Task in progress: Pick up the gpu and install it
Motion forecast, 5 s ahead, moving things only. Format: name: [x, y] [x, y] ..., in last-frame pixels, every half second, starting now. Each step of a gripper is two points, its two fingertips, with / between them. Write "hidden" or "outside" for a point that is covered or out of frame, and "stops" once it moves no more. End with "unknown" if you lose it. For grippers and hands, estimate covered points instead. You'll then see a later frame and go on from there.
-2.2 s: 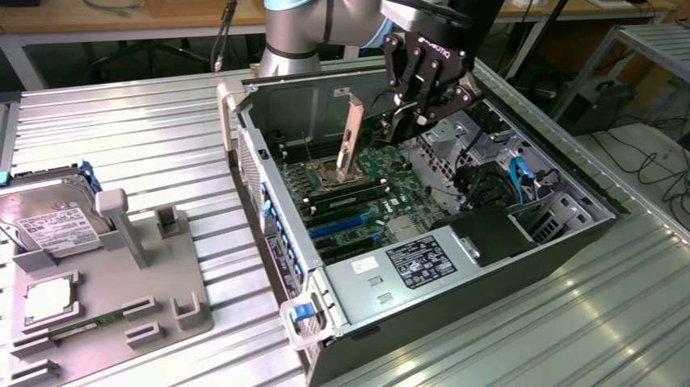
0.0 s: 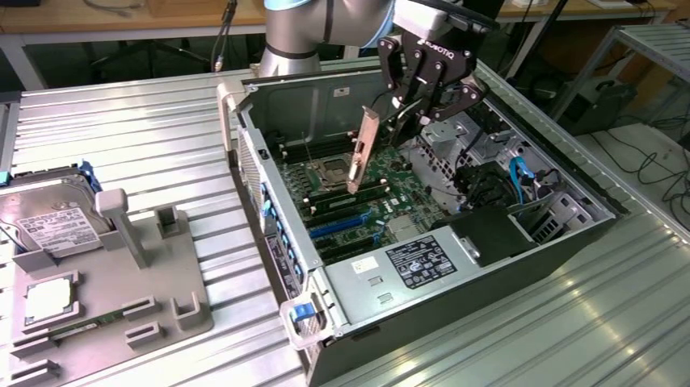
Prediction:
gripper: [400, 126]/[411, 134] [399, 130]/[409, 138] [398, 134]/[408, 142] [397, 135]/[406, 144] stops

